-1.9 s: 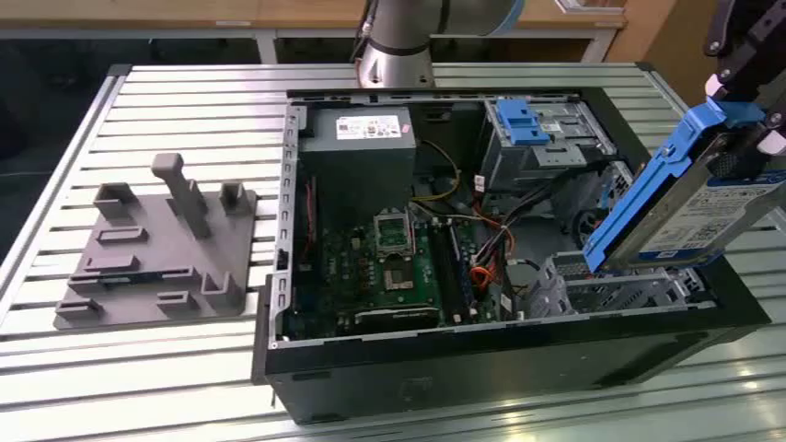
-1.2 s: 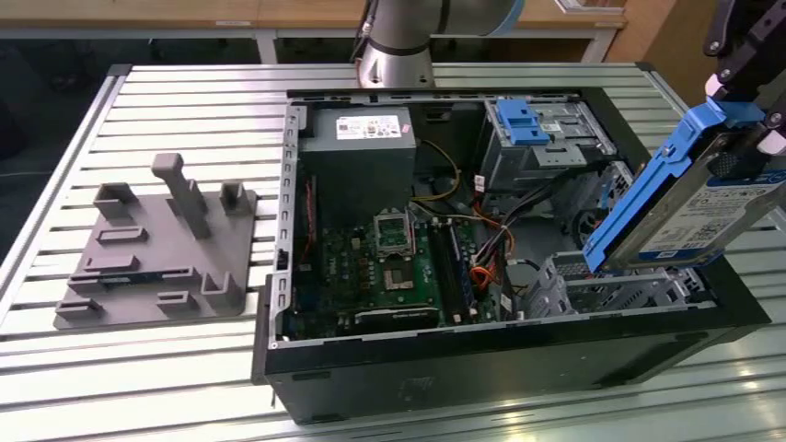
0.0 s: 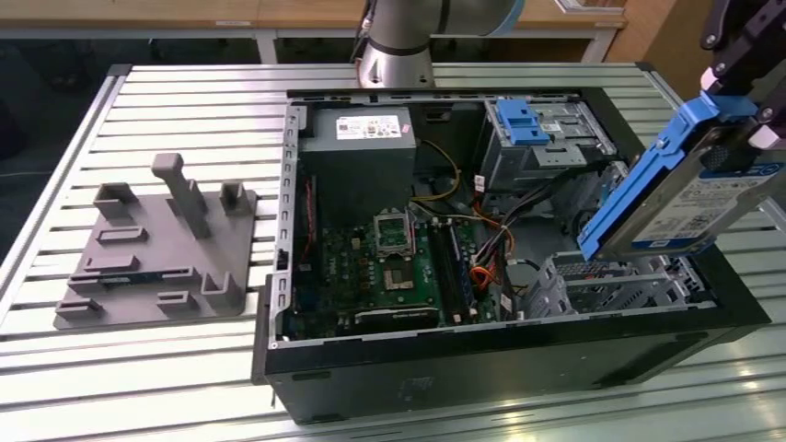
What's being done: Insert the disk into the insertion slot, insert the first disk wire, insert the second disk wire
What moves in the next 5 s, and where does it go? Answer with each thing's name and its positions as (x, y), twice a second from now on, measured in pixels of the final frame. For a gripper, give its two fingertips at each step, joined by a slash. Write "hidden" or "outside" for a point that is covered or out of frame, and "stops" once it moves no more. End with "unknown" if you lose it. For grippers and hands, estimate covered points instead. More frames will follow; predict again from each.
hard disk in blue caddy: (700, 184) (691, 169) (690, 168) (693, 168) (692, 171) (690, 174) (689, 177) (689, 179) stops
gripper: (691, 130)/(715, 160) (684, 119)/(705, 150) (683, 118)/(704, 148) (686, 118)/(707, 149) (690, 120)/(711, 150) (686, 126)/(707, 156) (683, 130)/(704, 160) (682, 131)/(703, 161) stops

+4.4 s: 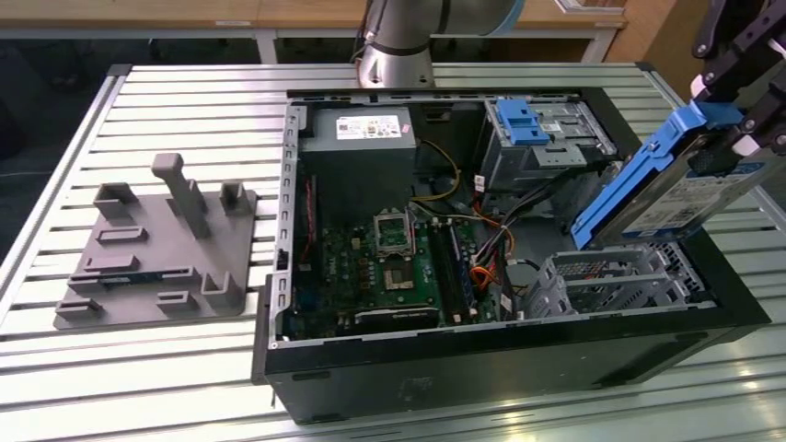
hard disk in blue caddy: (688, 180) (686, 183) (685, 185) (683, 187) (682, 189) (681, 190) (680, 192) (678, 195) (677, 198) (675, 200) (673, 203)
gripper: (680, 133)/(701, 163) (679, 136)/(700, 165) (678, 138)/(698, 168) (676, 141)/(695, 171) (674, 143)/(694, 173) (674, 145)/(693, 174) (673, 147)/(692, 177) (671, 150)/(690, 180) (669, 154)/(688, 183) (667, 156)/(686, 186) (665, 160)/(683, 190)

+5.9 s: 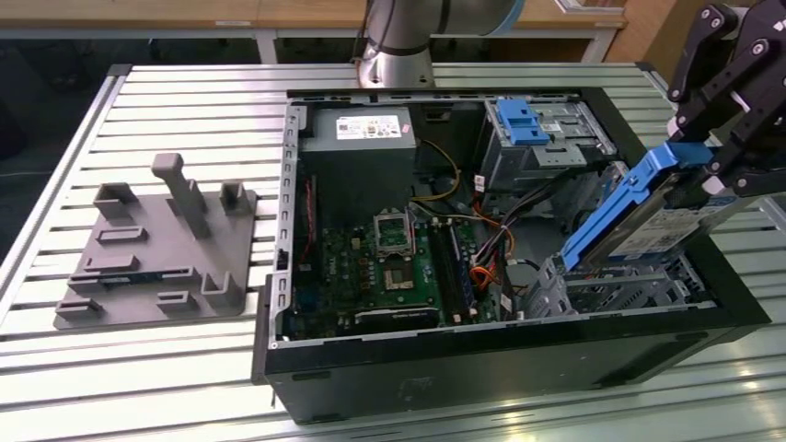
hard disk in blue caddy: (668, 210) (666, 213) (664, 216) (661, 220) (656, 224) (652, 229) (647, 234) (641, 240) (635, 247) (605, 274) (583, 295)
gripper: (659, 168)/(677, 197) (657, 172)/(674, 201) (654, 175)/(672, 204) (651, 180)/(668, 208) (646, 182)/(662, 211) (641, 188)/(657, 217) (635, 196)/(650, 224) (629, 204)/(644, 231) (624, 211)/(638, 238) (621, 210)/(638, 244) (618, 201)/(644, 251)

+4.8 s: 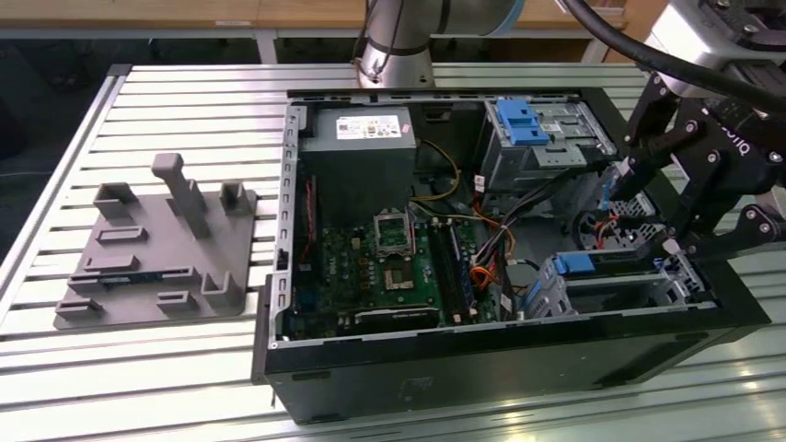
gripper: (619, 205)/(641, 249) (618, 200)/(645, 253) (618, 200)/(645, 253) (618, 200)/(645, 253) (617, 200)/(645, 253) (610, 189)/(637, 239) (609, 186)/(636, 233) (611, 191)/(640, 236) (612, 189)/(641, 234) (616, 189)/(643, 234) (621, 189)/(649, 232)

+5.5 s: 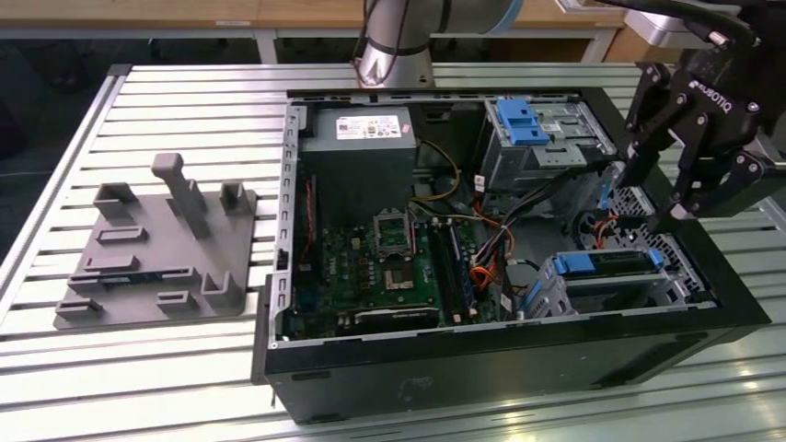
gripper: (627, 187)/(656, 229) (631, 190)/(661, 230) (634, 188)/(664, 225) (629, 176)/(657, 211) (629, 177)/(656, 212) (628, 181)/(652, 214) (631, 191)/(646, 212) (632, 196)/(648, 216) (631, 201)/(646, 221) (628, 206)/(644, 226) (627, 209)/(642, 229)

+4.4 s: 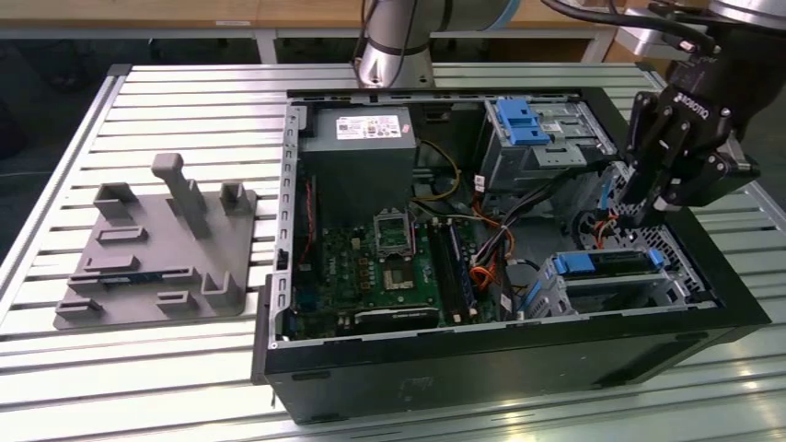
gripper: (629, 205)/(644, 225) (627, 209)/(642, 229) (627, 211)/(643, 231) (627, 214)/(642, 234) (624, 212)/(639, 231) (621, 211)/(635, 229) (623, 214)/(634, 228) (623, 214)/(633, 227) (622, 214)/(633, 227) (622, 215)/(631, 226) (625, 218)/(628, 222)

